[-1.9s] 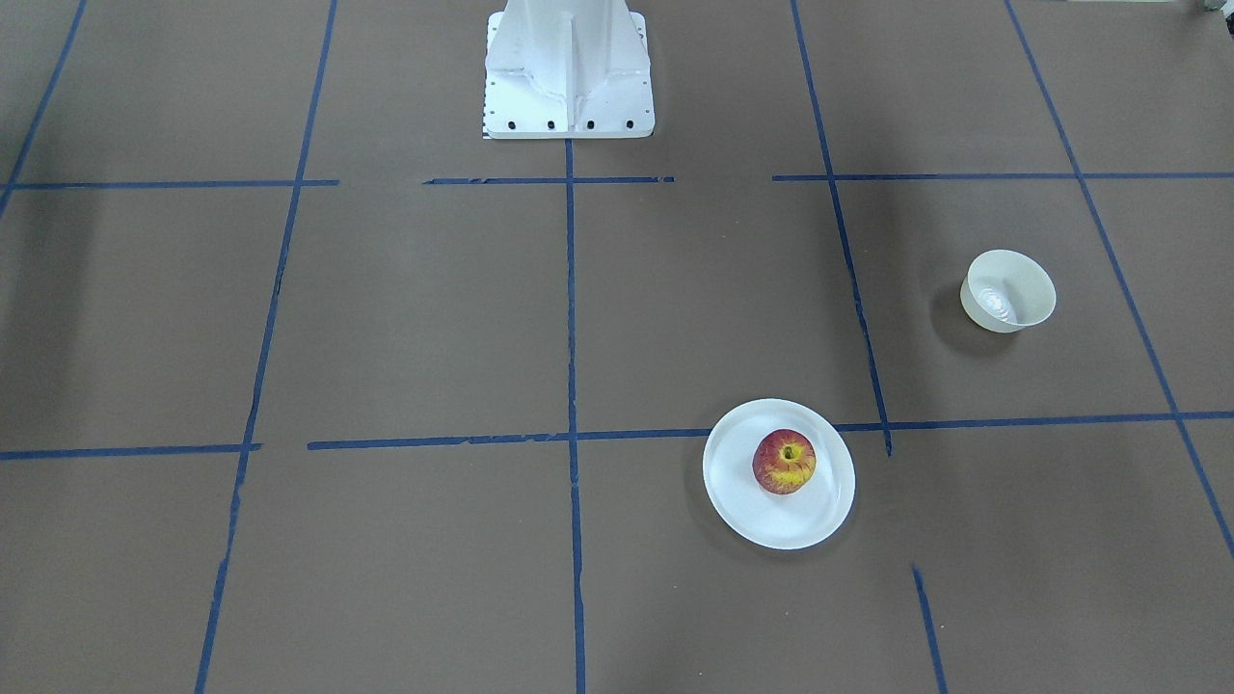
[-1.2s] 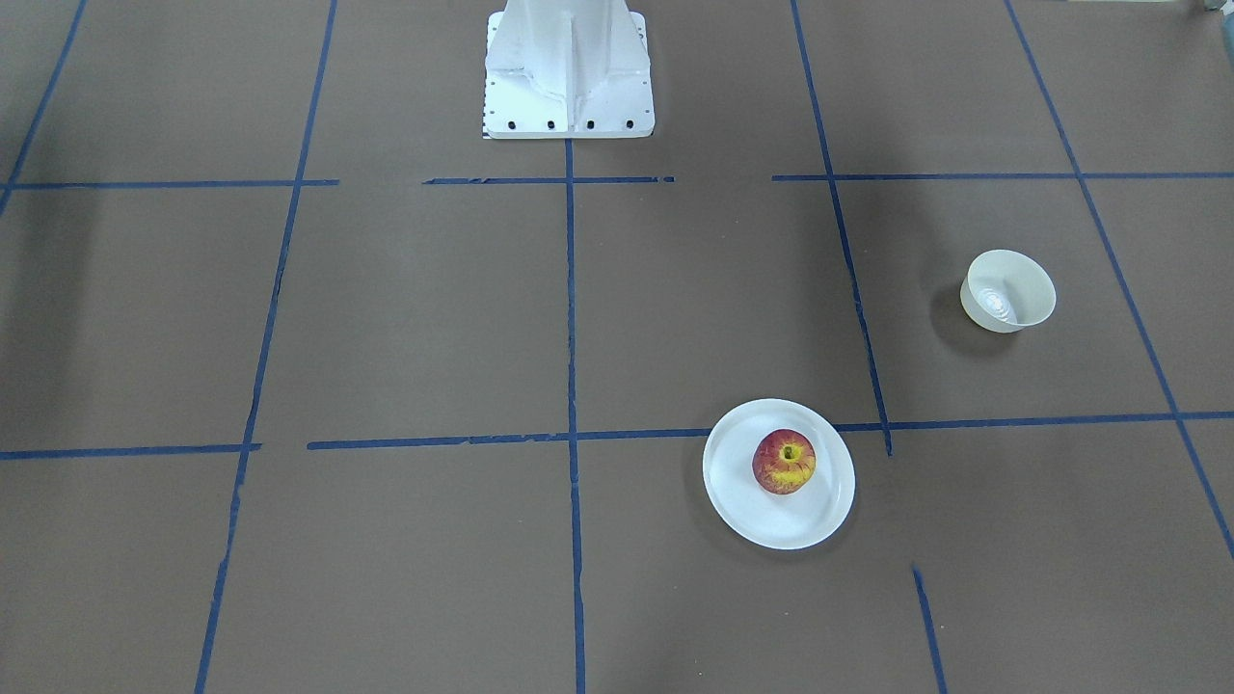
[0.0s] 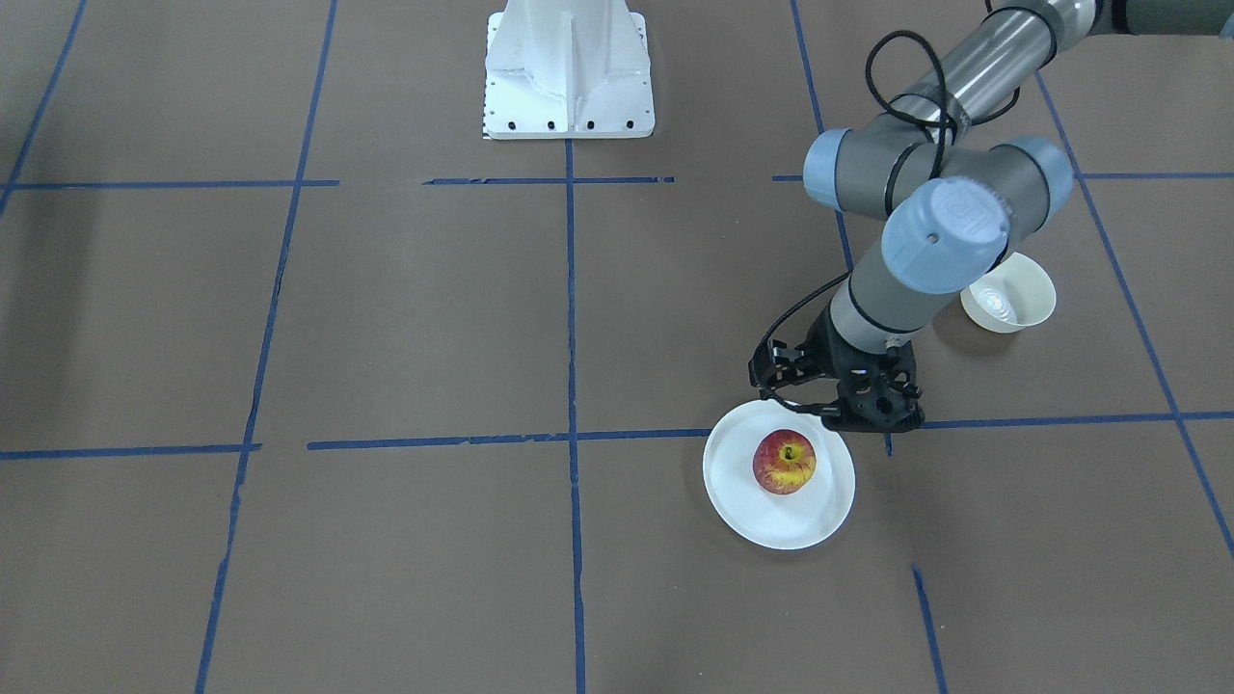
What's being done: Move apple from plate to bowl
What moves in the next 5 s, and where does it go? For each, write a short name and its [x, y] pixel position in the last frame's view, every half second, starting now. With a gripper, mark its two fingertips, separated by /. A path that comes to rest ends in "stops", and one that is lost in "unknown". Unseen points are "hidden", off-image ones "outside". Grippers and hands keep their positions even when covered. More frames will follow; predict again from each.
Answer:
red-yellow apple: [785, 461] [785, 461] [785, 461] [785, 461] [820, 434] [901, 374] [982, 313] [1018, 288] [1050, 266] [1039, 272] [1029, 277]
robot's left gripper: [831, 402]/[759, 400] [821, 455]/[749, 454] [825, 465]/[752, 465] [817, 464]/[747, 463] [810, 476]/[756, 475] [879, 458]/[821, 454] [994, 335]/[938, 327] [1069, 267]/[1018, 259] [1061, 288]/[1011, 281] [1055, 296]/[1006, 289] [1045, 295]/[997, 288]

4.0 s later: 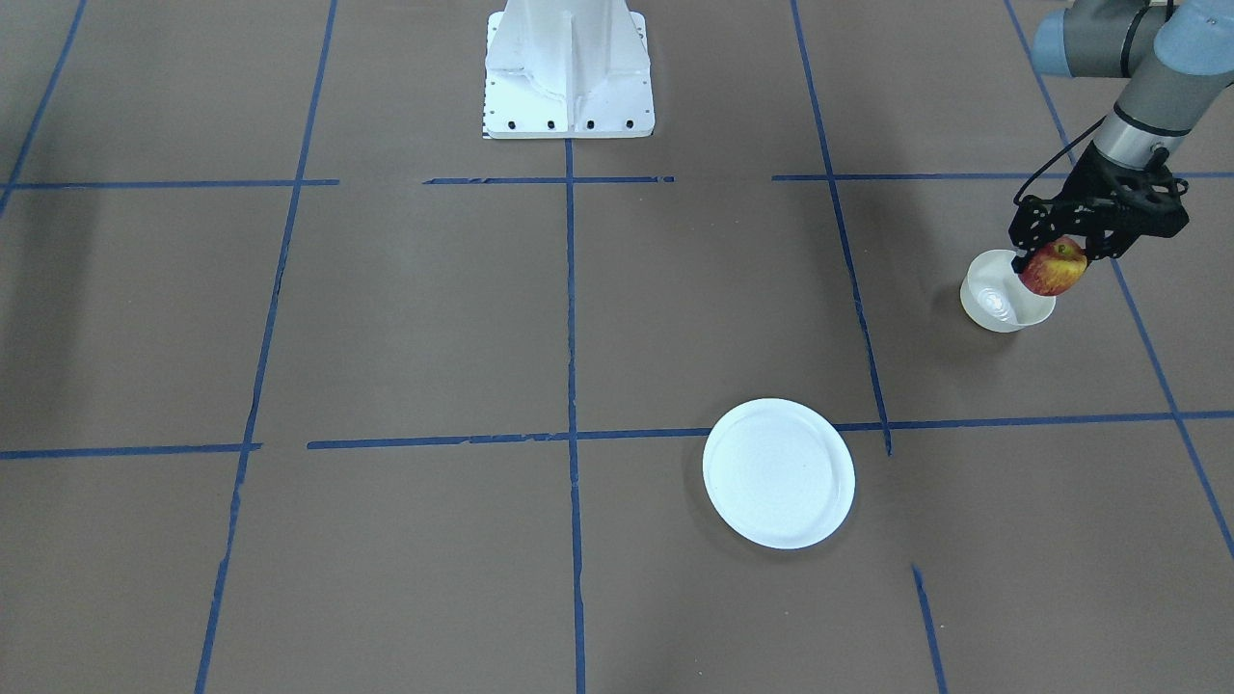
red-yellow apple: [1051, 266] [1040, 271] [1029, 277] [1020, 281] [1013, 285] stops
robot's left gripper: [1062, 287]/[1012, 280] [1055, 296]/[1006, 289] [1046, 295]/[998, 288] [1032, 292]/[985, 285] [1034, 291]/[982, 283] [1038, 267]/[981, 255] [1202, 211]/[1127, 198] outside outside outside outside

